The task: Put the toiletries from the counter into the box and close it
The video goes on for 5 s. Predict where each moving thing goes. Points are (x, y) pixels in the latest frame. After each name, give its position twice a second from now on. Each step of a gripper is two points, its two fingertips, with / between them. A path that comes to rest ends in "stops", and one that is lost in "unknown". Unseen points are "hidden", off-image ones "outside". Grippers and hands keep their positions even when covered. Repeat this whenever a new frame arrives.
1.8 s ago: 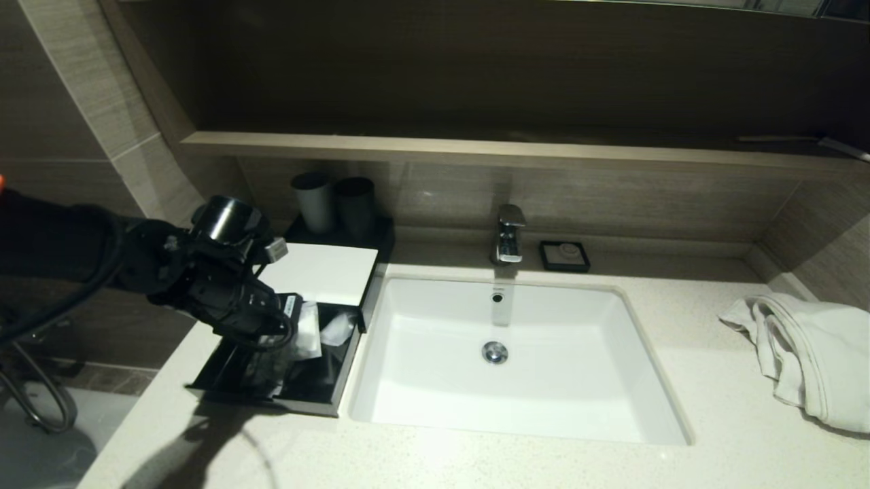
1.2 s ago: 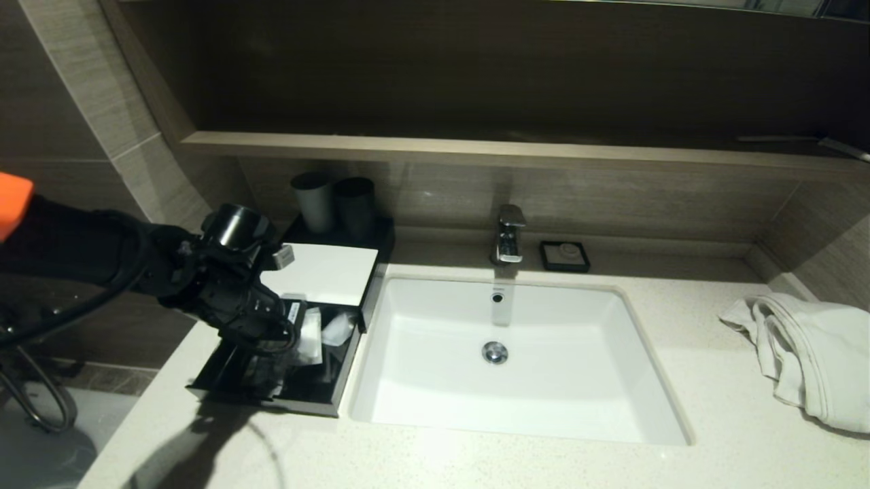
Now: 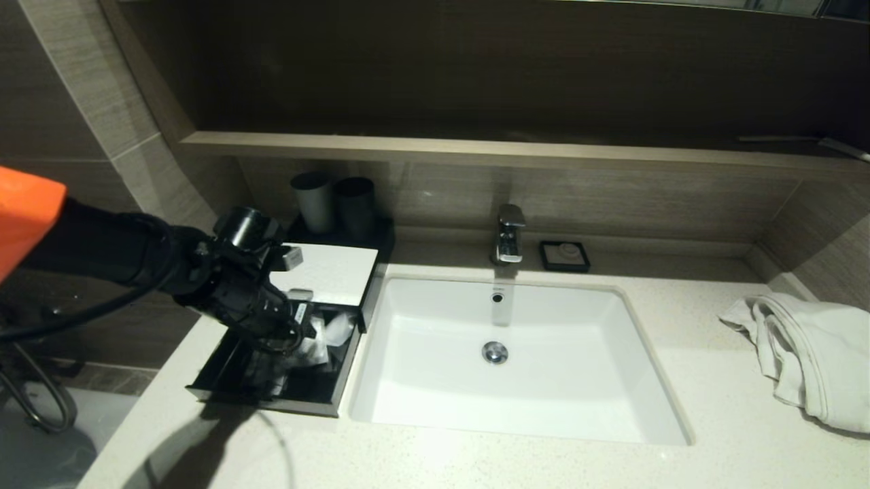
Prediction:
small white toiletry packet: (311, 341) (311, 341) (311, 341) (311, 341) (311, 341) (311, 341) (311, 341) (314, 336) (319, 324) (322, 315) hidden
black box drawer: (280, 357) (280, 357) (280, 357) (280, 357) (280, 357) (280, 357) (280, 357) (284, 349) (290, 336) (296, 323) (302, 309)
robot's left gripper: (290, 335)/(313, 338) (270, 323)/(319, 329) (234, 372)/(259, 372) (232, 422)/(234, 422) (244, 429)/(246, 429) (255, 423)/(257, 423) (259, 416)/(261, 416) (264, 400)/(266, 400) (271, 385)/(273, 385) (276, 370)/(278, 370) (281, 349)/(283, 349)

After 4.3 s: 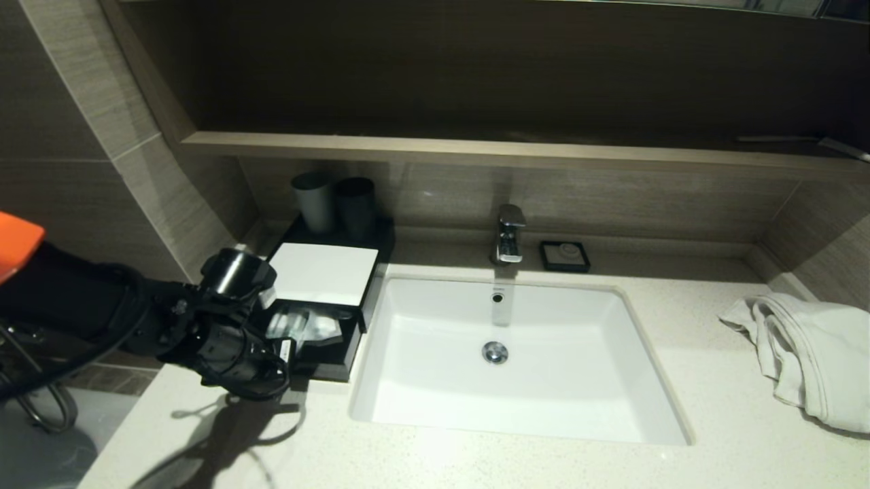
black box drawer: (294, 327) (300, 313) (306, 300) (310, 291) stops
robot's left gripper: (276, 375)/(277, 375) (279, 356)/(280, 355) (288, 337)/(289, 337) (293, 327)/(295, 327) (297, 316)/(298, 316) (289, 328)/(291, 328) (264, 344)/(266, 344) (219, 334)/(221, 334) (135, 343)/(138, 343) (52, 348)/(55, 348) outside

